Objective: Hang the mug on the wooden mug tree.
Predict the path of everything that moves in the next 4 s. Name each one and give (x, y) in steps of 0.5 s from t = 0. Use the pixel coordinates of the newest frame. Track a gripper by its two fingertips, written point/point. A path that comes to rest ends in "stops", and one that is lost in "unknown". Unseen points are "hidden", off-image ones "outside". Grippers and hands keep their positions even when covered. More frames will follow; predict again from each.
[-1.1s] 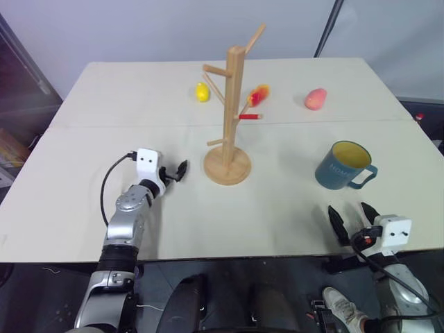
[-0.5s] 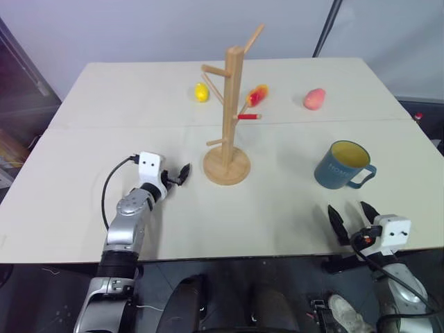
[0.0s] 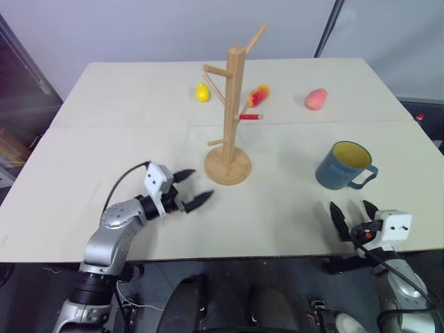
blue mug with yellow interior: (343, 165) (343, 165) (343, 165) (320, 168) (282, 174) (258, 143) (247, 137) (242, 140) (248, 139)
left gripper: (196, 170)/(214, 191) (221, 183)/(234, 213) (230, 185)/(243, 218) (223, 181)/(237, 212) (207, 173)/(223, 201) (182, 159)/(201, 182) (180, 153)/(200, 177) (179, 139)/(200, 163) (160, 137)/(185, 153)
right gripper: (331, 201)/(364, 200) (350, 191)/(384, 193) (354, 180)/(388, 182) (331, 169)/(354, 168) (298, 157)/(301, 152) (271, 120)/(274, 115) (258, 113)/(261, 109) (255, 115)/(259, 107) (293, 112)/(309, 93)

